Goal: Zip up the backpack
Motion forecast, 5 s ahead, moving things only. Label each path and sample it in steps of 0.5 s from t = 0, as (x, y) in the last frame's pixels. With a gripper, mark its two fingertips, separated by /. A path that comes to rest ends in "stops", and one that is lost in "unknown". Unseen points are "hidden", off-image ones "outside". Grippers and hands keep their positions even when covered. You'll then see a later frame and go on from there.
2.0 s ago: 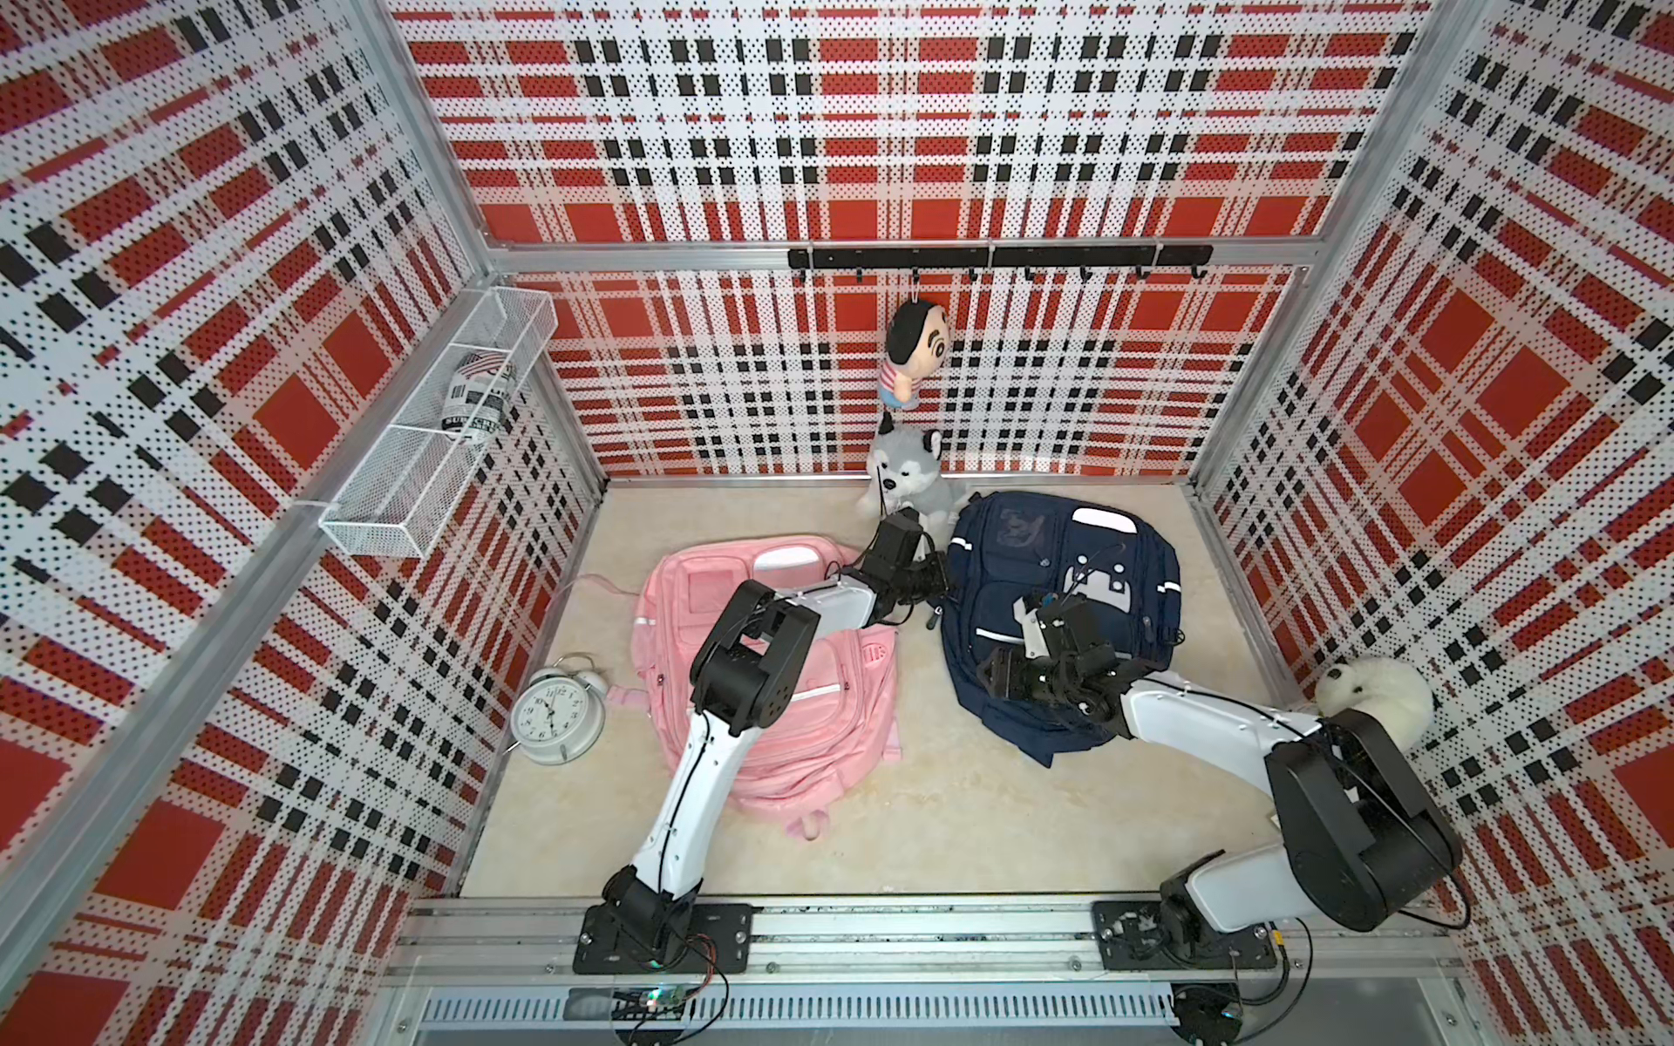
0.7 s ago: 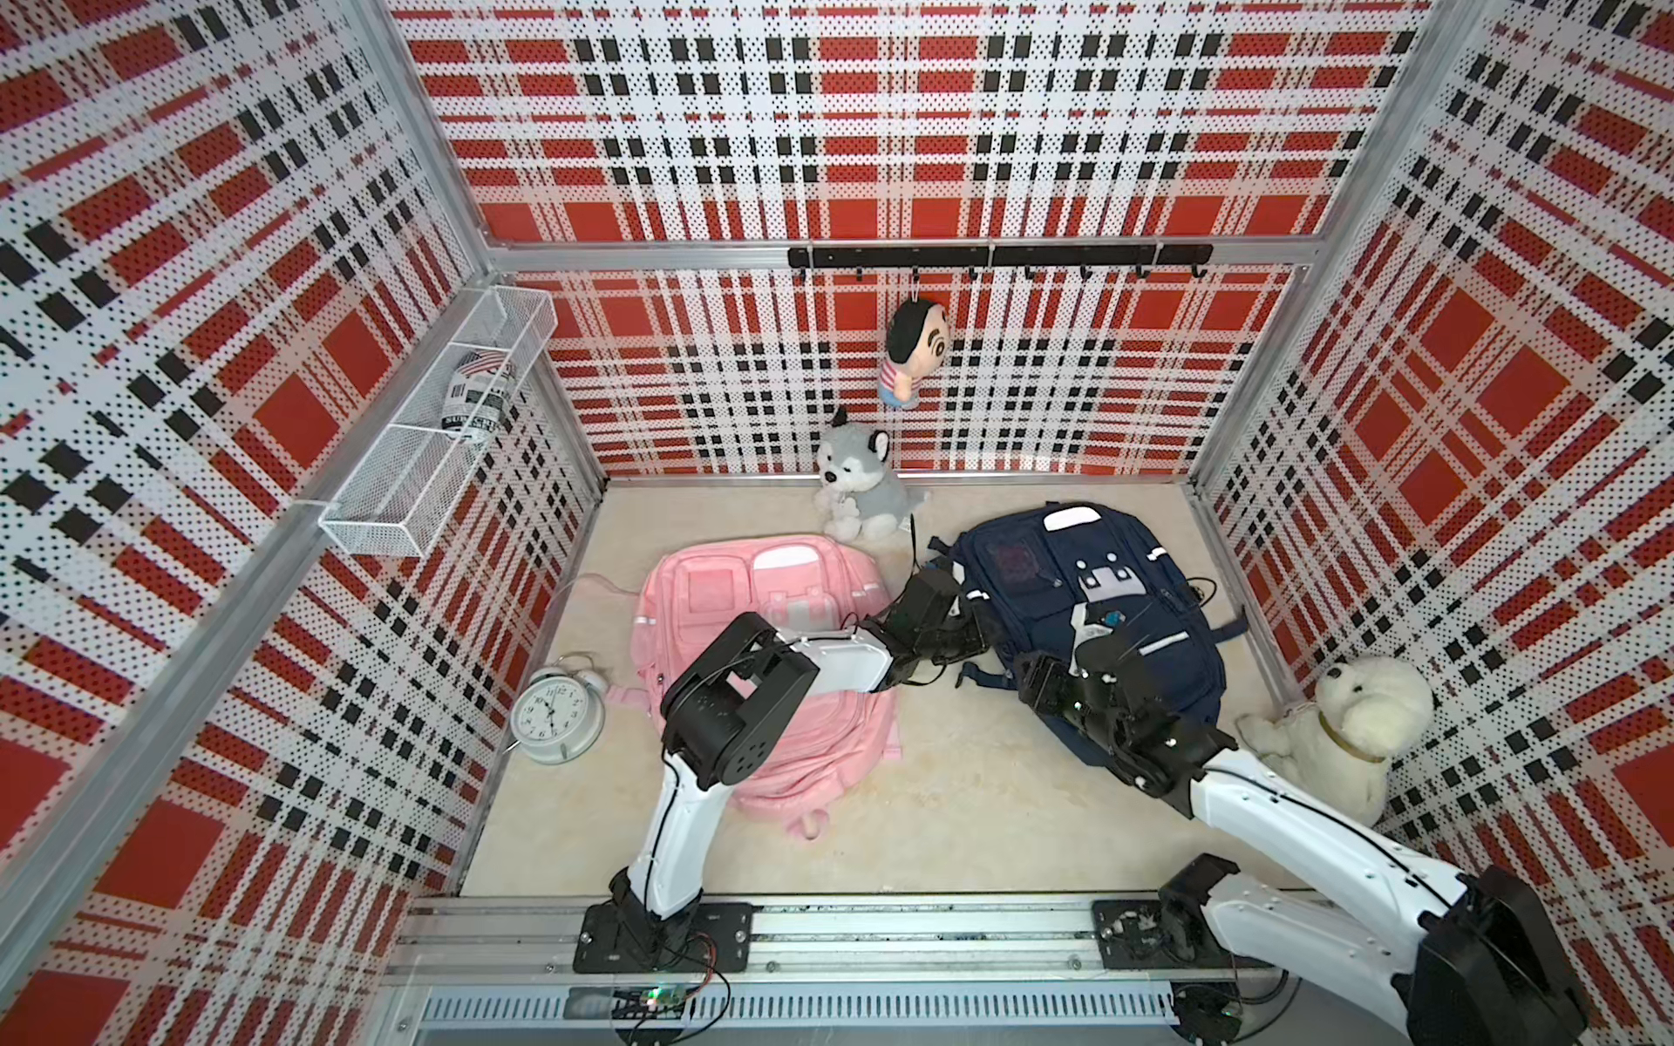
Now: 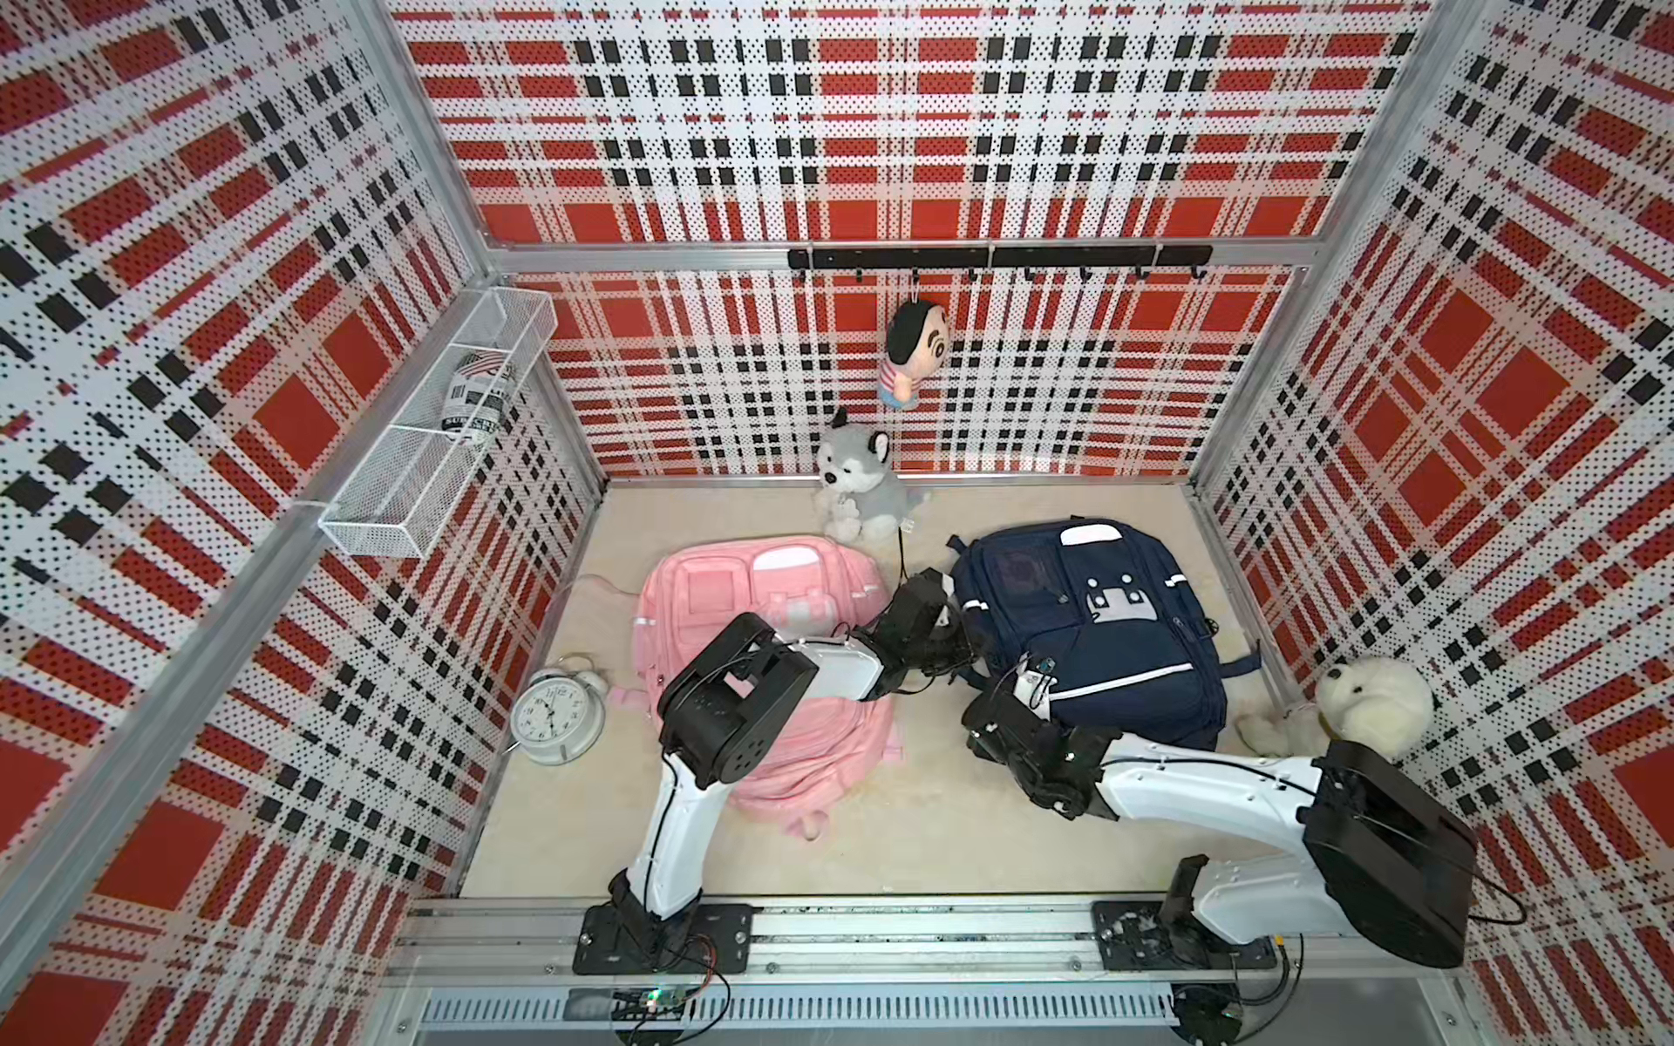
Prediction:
robot's right gripper: (979, 710)/(1019, 722) (959, 694)/(995, 706) (974, 692)/(982, 694) (972, 699)/(973, 699) (955, 706)/(981, 711) (955, 700)/(984, 710) (957, 695)/(990, 708) (981, 693)/(983, 694) (972, 707)/(972, 707) (974, 754)/(975, 754) (997, 773)/(998, 773)

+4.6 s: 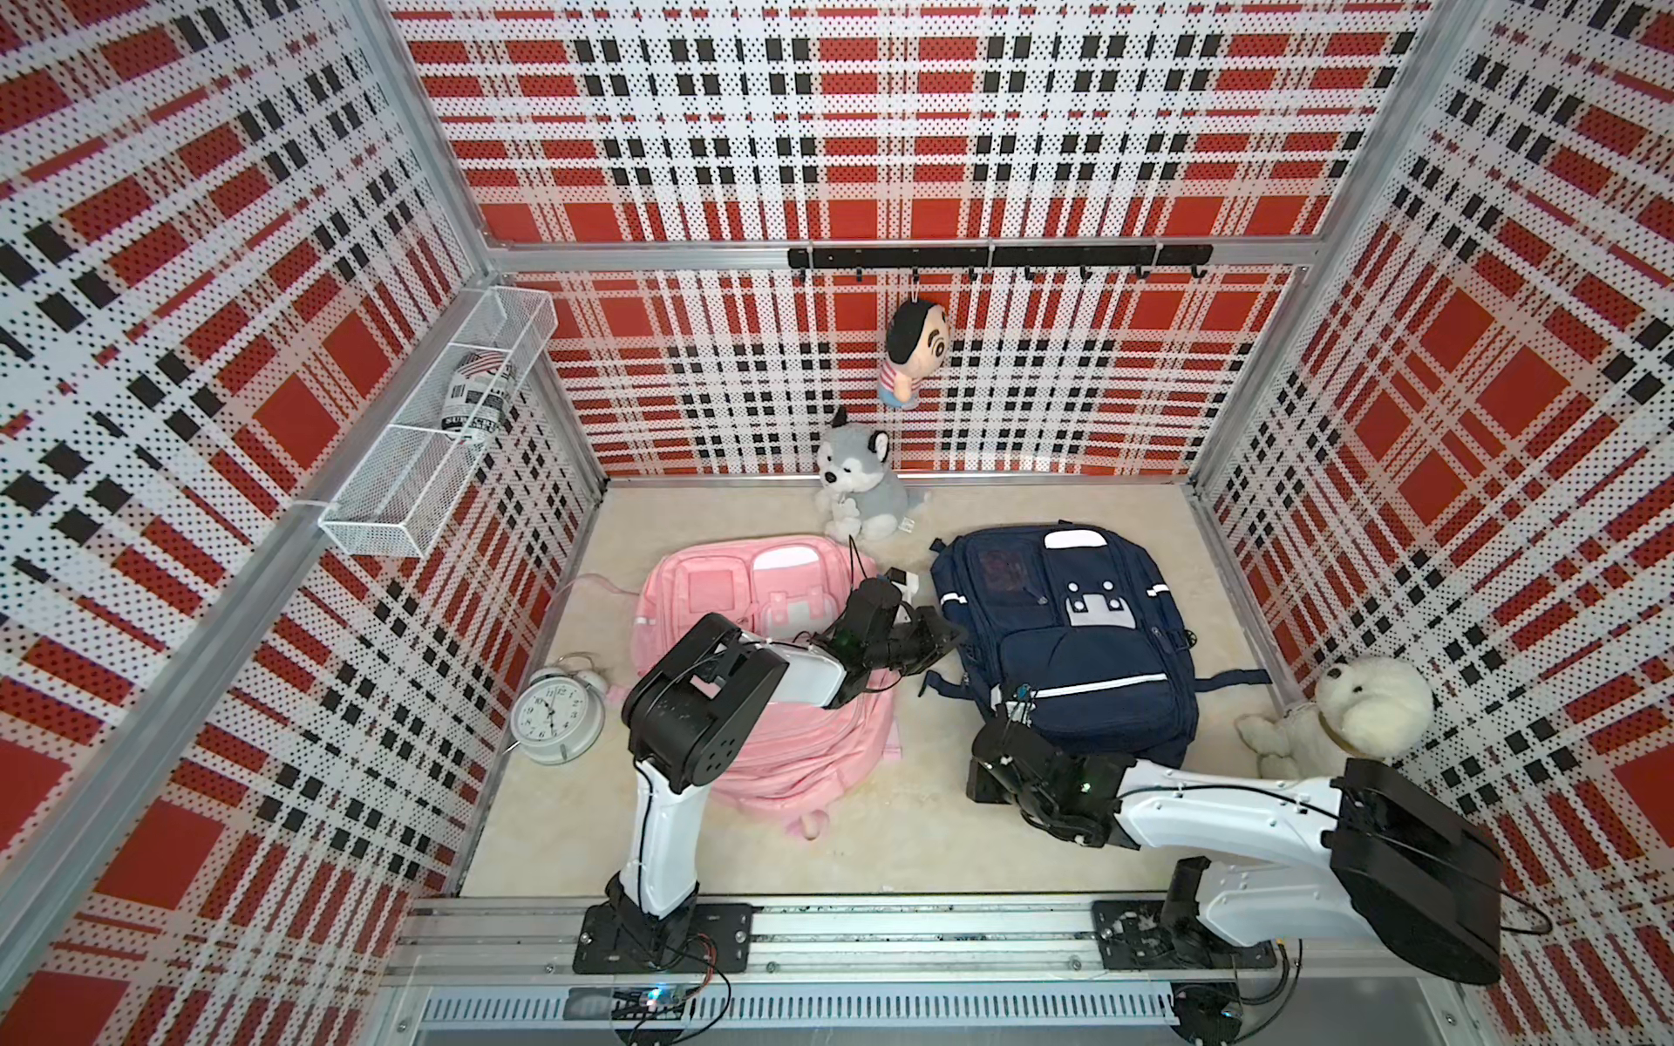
robot's right gripper: (975, 760)/(976, 760) (991, 769)/(1002, 770) (932, 749)/(978, 754) (935, 700)/(981, 718) (940, 684)/(980, 698) (953, 671)/(971, 677) (951, 679)/(952, 680) (955, 724)/(956, 724) (974, 749)/(977, 749) (940, 735)/(979, 739) (1011, 709)/(1052, 726)

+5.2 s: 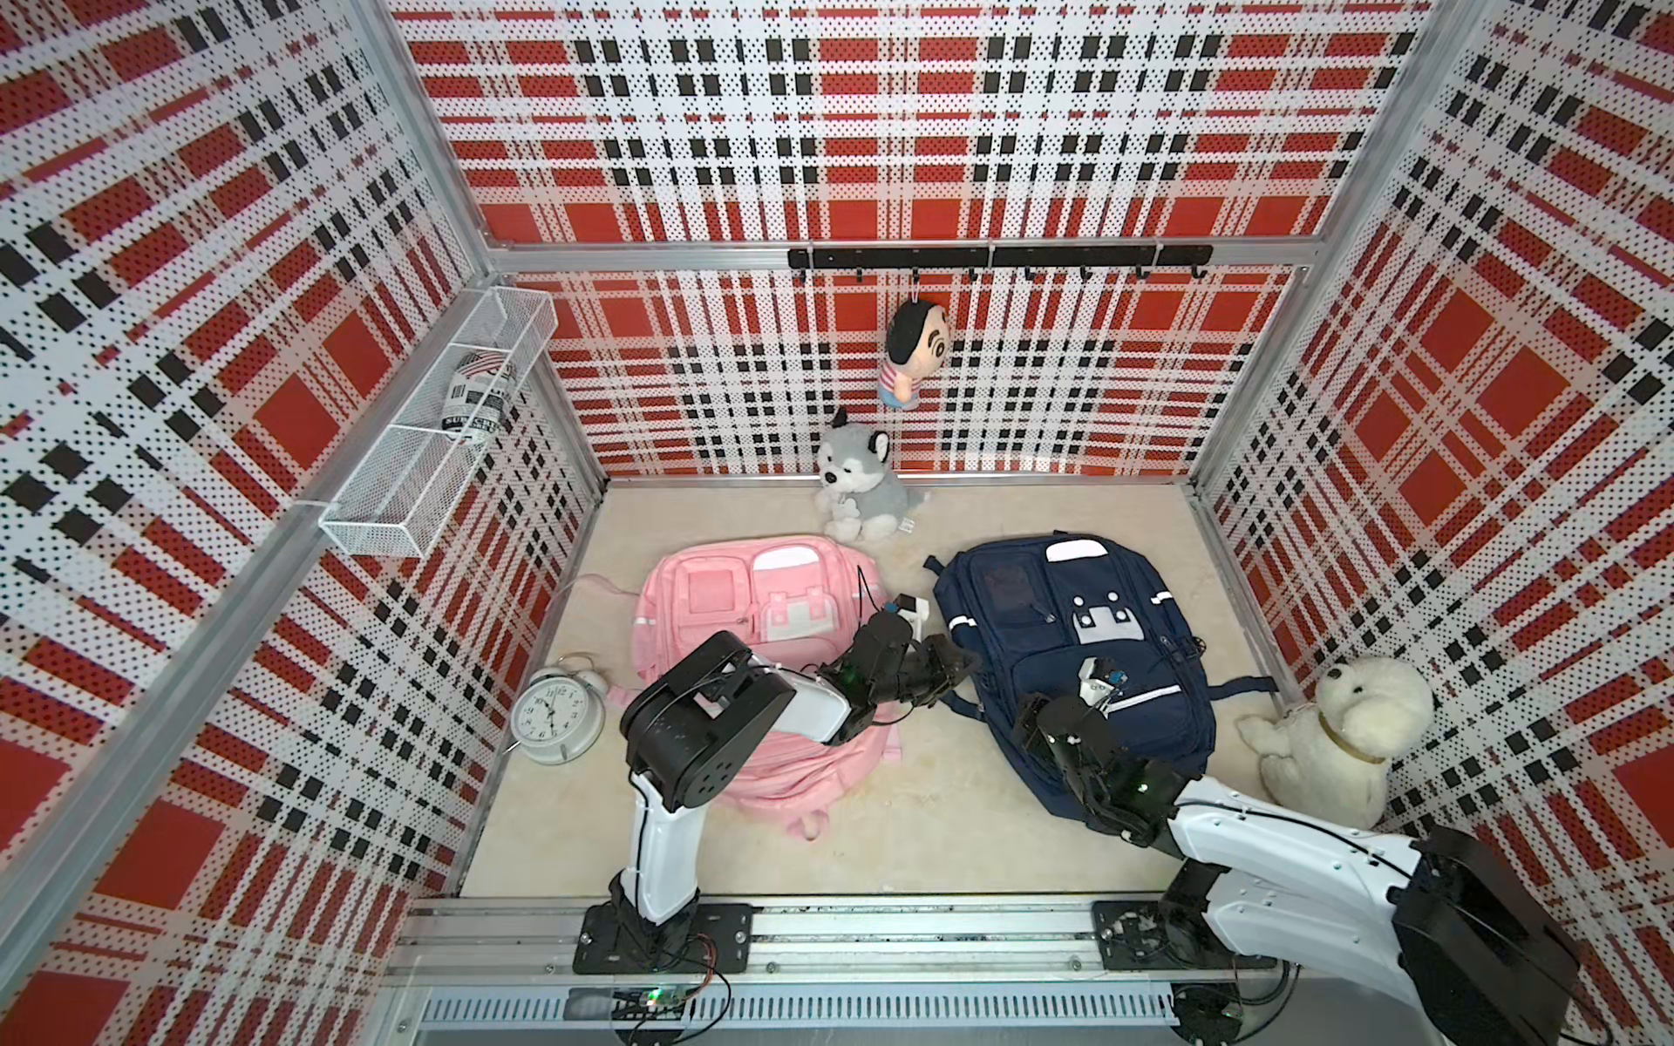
robot's right gripper: (1023, 699)/(1063, 719) (1027, 663)/(1065, 684) (1009, 675)/(1054, 693) (944, 772)/(997, 784) (956, 747)/(1002, 765) (960, 714)/(993, 726) (981, 715)/(983, 716) (977, 729)/(979, 730) (985, 761)/(987, 761) (1001, 796)/(1003, 796) (1028, 821)/(1030, 822)

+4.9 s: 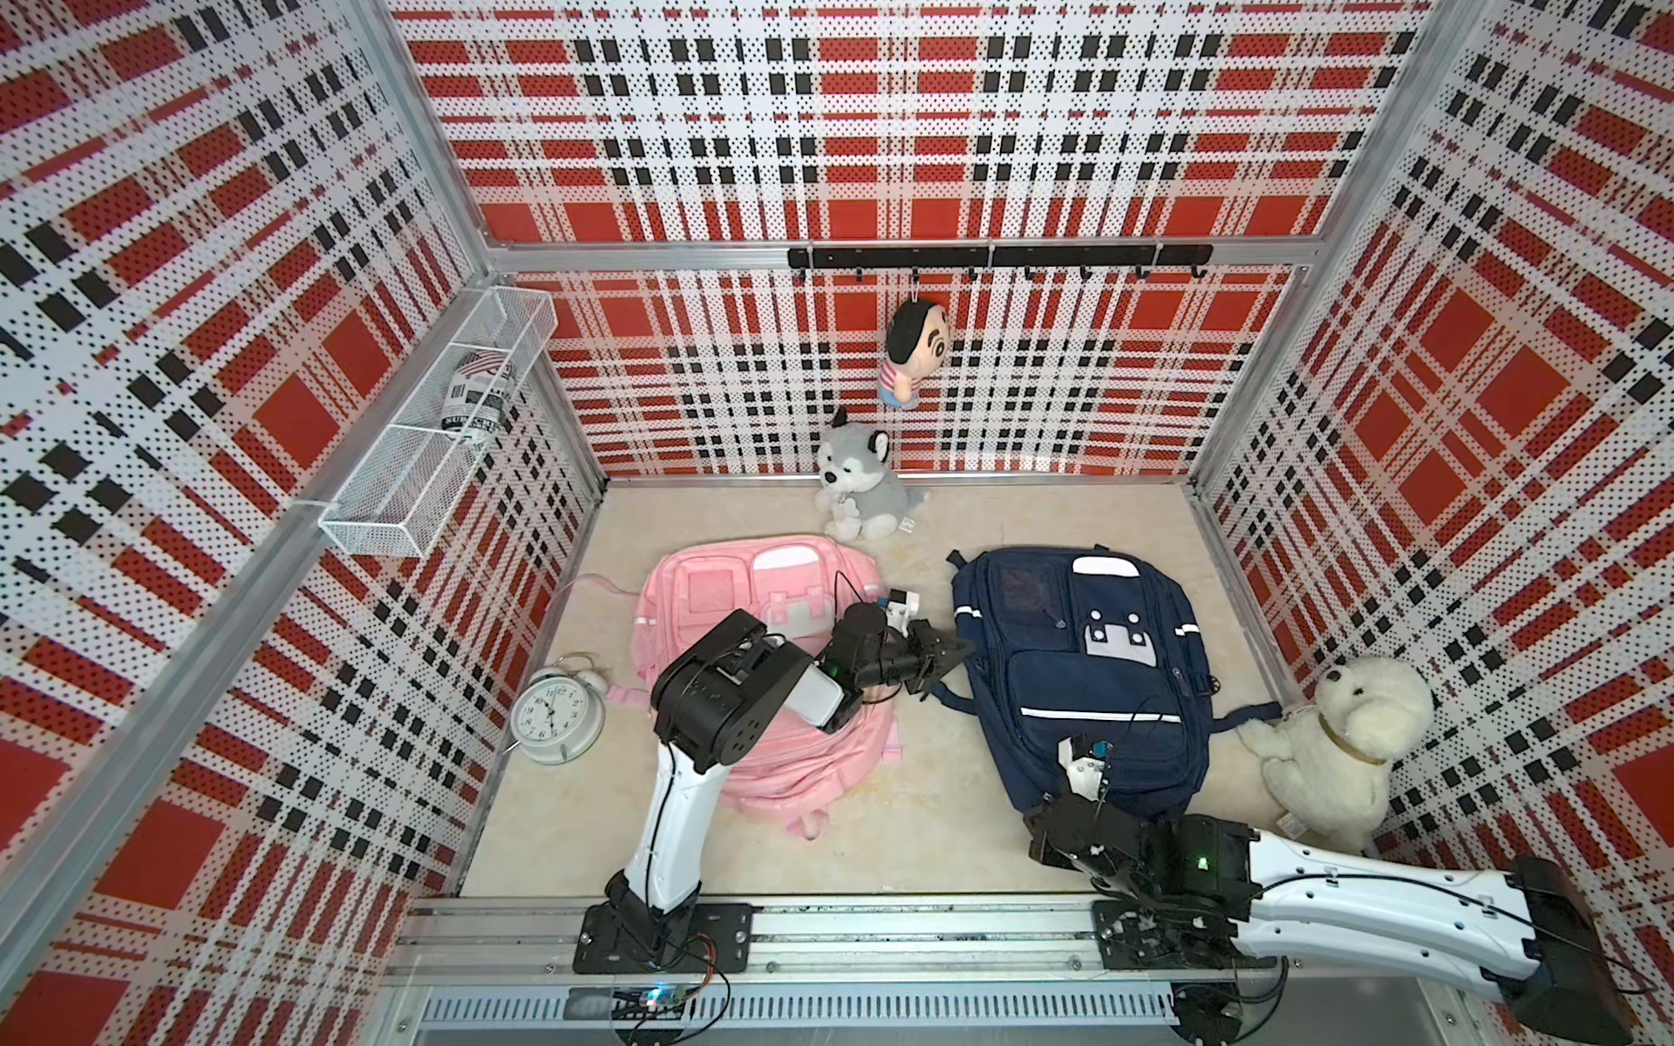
robot's right gripper: (1026, 819)/(1028, 820) (1030, 836)/(1032, 836) (1027, 841)/(1050, 845) (1026, 812)/(1066, 821) (1003, 812)/(1038, 824) (995, 798)/(1028, 813) (1007, 812)/(1041, 827) (1031, 807)/(1060, 821) (1042, 808)/(1050, 813) stops

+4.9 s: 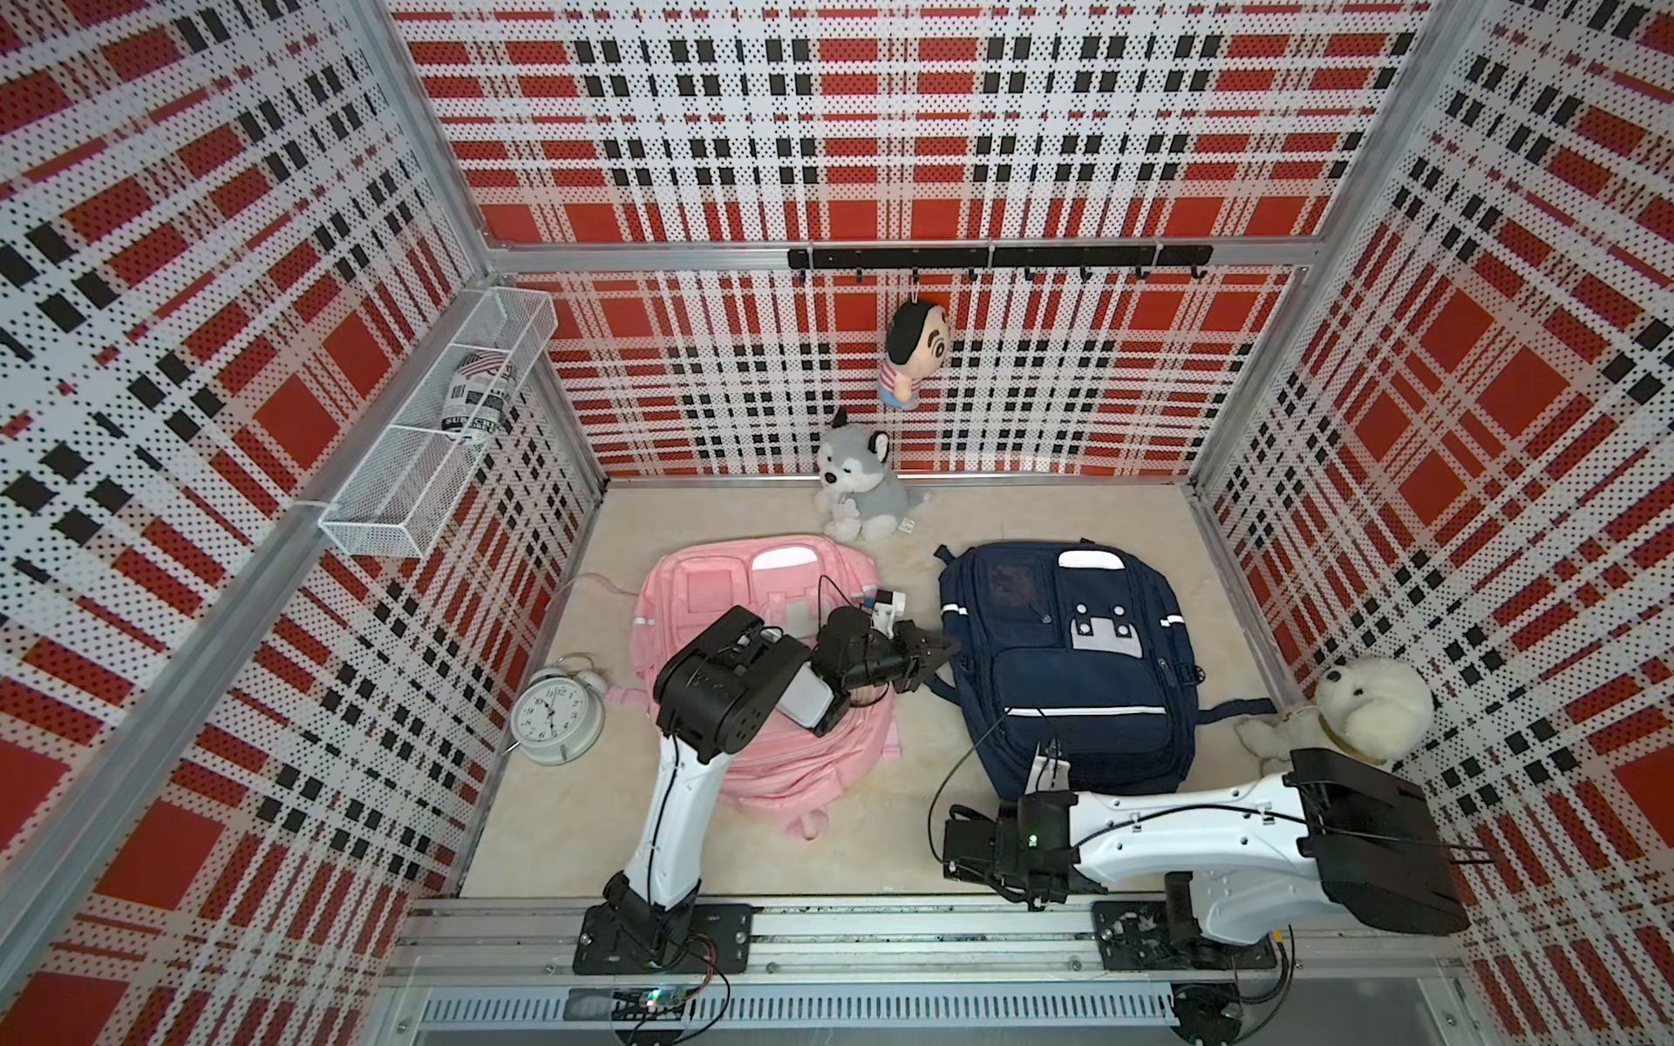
robot's left gripper: (956, 645)/(958, 643) (960, 627)/(961, 625) (948, 651)/(963, 635) (953, 744)/(975, 733) (954, 754)/(979, 743) (935, 734)/(960, 723) (933, 722)/(956, 712) (928, 709)/(948, 699) (929, 707)/(948, 697) (940, 723)/(960, 714) (935, 720)/(955, 710)
robot's right gripper: (1034, 816)/(1043, 818) (1003, 812)/(1011, 813) (999, 815)/(1007, 815) (1000, 808)/(1001, 808) (998, 812)/(1000, 812) (962, 804)/(998, 812) (962, 791)/(996, 806) (986, 806)/(1015, 821) (1030, 805)/(1062, 821) (992, 796)/(1027, 814) (970, 781)/(1002, 800)

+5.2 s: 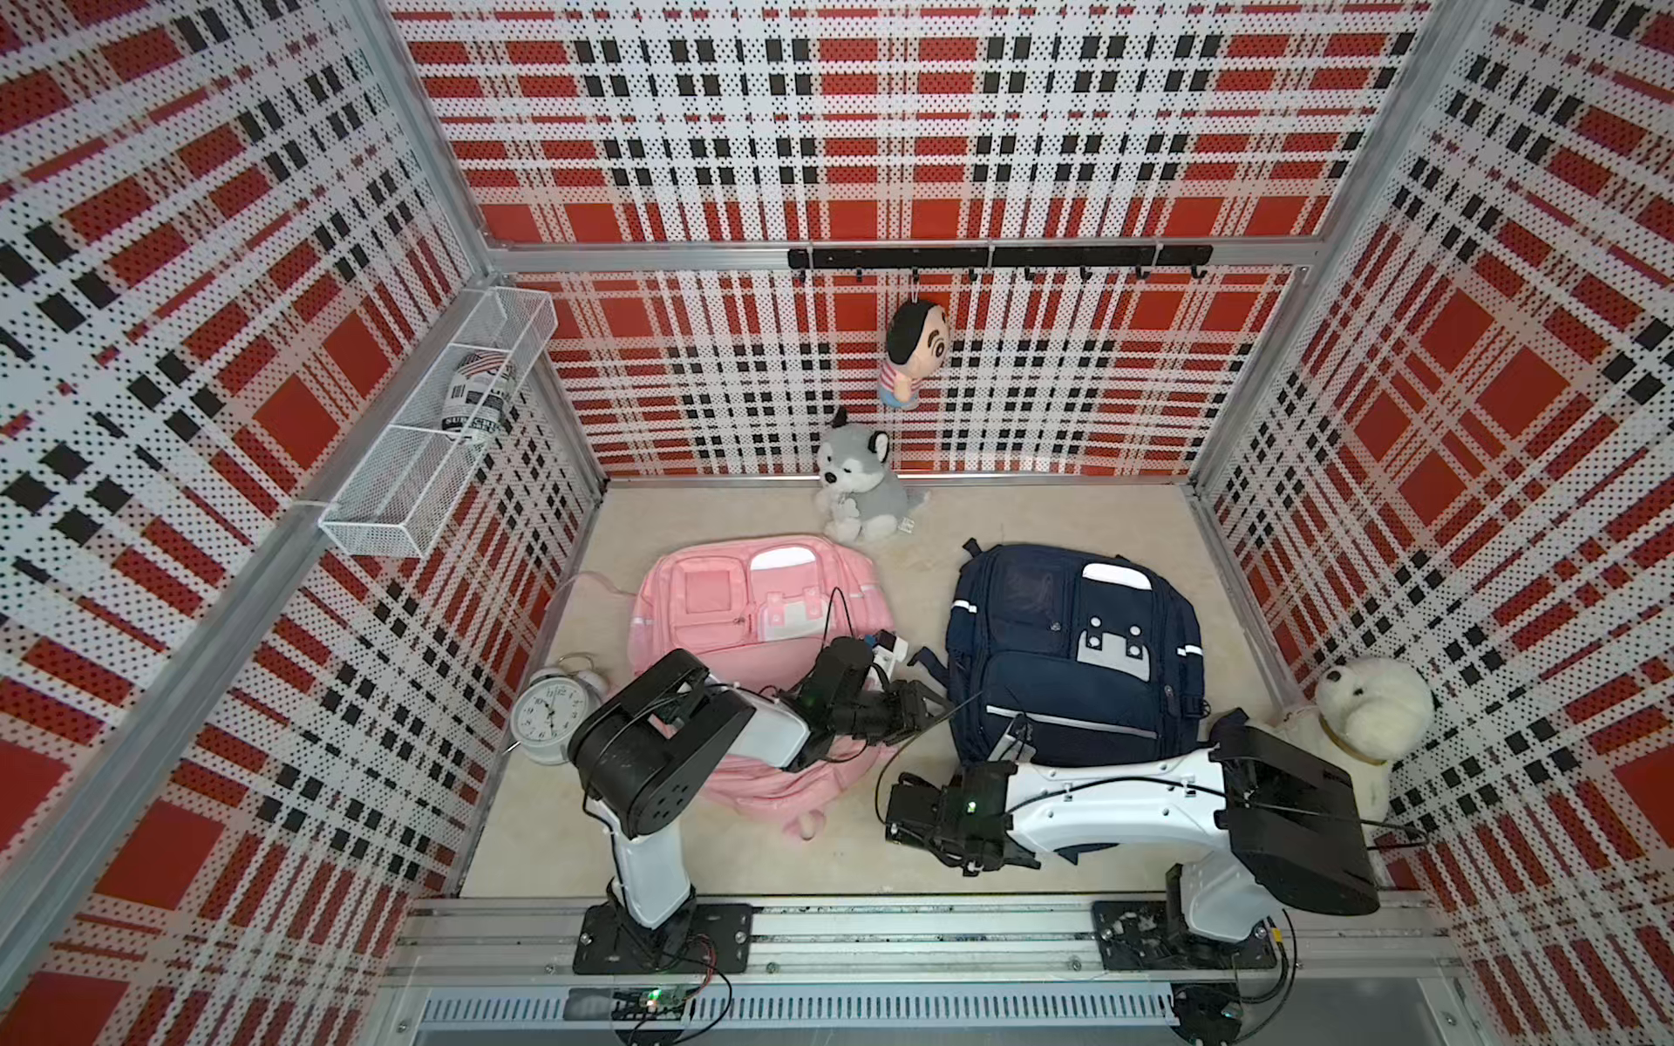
navy blue backpack: (1075, 677) (1075, 677) (1075, 677) (1075, 677) (1075, 677) (1076, 674) (1090, 669) (1090, 659) (1071, 645) (1065, 641) (1054, 643)
robot's left gripper: (933, 720)/(953, 710) (932, 714)/(951, 704) (923, 710)/(941, 699) (936, 727)/(955, 717) (951, 751)/(973, 742) (972, 764)/(995, 752) (987, 749)/(1006, 738) (987, 718)/(990, 715) (952, 663)/(956, 661) (934, 644)/(951, 637) (927, 664)/(955, 652)
robot's right gripper: (974, 780)/(1005, 798) (989, 789)/(1009, 799) (997, 798)/(1008, 802) (1003, 803)/(1007, 805) (1005, 798)/(1009, 799) (1010, 791)/(1014, 791) (999, 789)/(1003, 789) (996, 776)/(1001, 775) (1012, 772)/(1016, 771) (998, 758)/(1001, 758) (968, 744)/(972, 743)

